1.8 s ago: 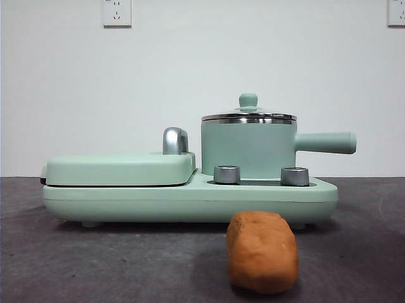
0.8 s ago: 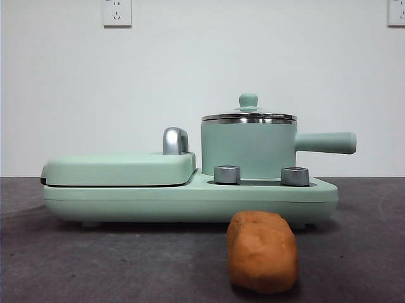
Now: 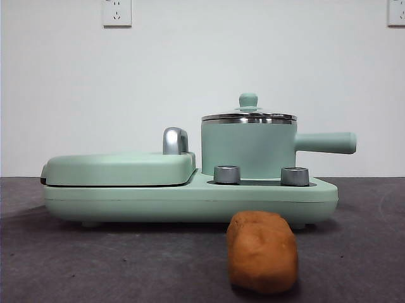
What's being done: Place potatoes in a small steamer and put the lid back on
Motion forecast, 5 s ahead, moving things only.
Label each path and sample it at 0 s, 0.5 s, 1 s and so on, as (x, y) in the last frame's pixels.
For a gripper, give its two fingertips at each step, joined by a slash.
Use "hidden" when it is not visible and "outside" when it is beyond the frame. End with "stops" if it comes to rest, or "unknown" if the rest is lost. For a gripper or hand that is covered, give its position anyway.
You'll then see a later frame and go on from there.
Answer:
glass lid with green knob: (249, 112) (249, 112) (249, 112) (249, 112) (249, 112) (249, 112) (249, 112) (248, 111) (248, 111) (242, 109) (235, 109)
left gripper: outside (56, 18)/(61, 0) (115, 26)/(130, 0) (172, 39)/(196, 10) (214, 74)/(245, 55) (235, 100)/(266, 94) (242, 102)/(265, 102) (244, 99)/(262, 100) (243, 98)/(262, 99) (244, 92)/(257, 92) (236, 89)/(241, 87)

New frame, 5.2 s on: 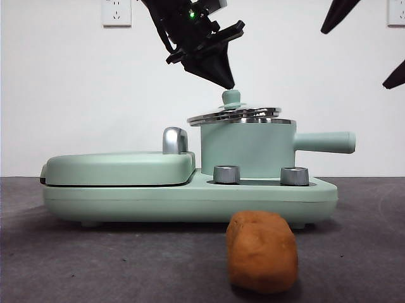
orange-brown potato: (262, 252) (262, 252) (262, 252) (262, 252) (262, 252) (265, 241) (242, 86) (244, 90) (234, 126) hidden hidden
glass lid with green knob: (234, 110) (237, 110) (237, 110) (234, 109) (166, 59) (152, 47) (150, 47) (149, 47) (152, 46) (182, 42) (227, 58)
left gripper: (230, 89)/(234, 87) (232, 93)/(270, 82) (235, 101)/(262, 106) (237, 100)/(248, 100) (170, 47)/(181, 47) (157, 35)/(168, 35) (154, 35)/(166, 35) (154, 35)/(165, 35) (156, 33)/(168, 33) (183, 26)/(195, 25) (227, 45)/(239, 43)
right gripper: (323, 32)/(385, 86) (392, 43)/(404, 101) (399, 51)/(404, 109) (392, 56)/(404, 114) (224, 160)/(312, 196) (253, 249)/(304, 245) (232, 86)/(263, 94) (235, 89)/(260, 98) (243, 71)/(291, 88) (300, 28)/(352, 44) outside

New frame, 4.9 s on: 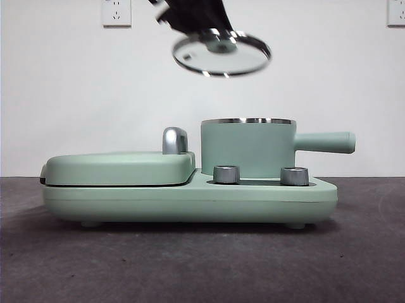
glass lid with green knob: (222, 52) (247, 82) (252, 101) (251, 110) stops
left gripper: (221, 38)/(234, 36) (247, 71)/(260, 69) (253, 91)/(265, 89) (251, 102)/(263, 100) (251, 106)/(264, 104) (248, 106)/(262, 104) (245, 107)/(263, 104) (237, 82)/(261, 70) (226, 39)/(254, 10) outside outside

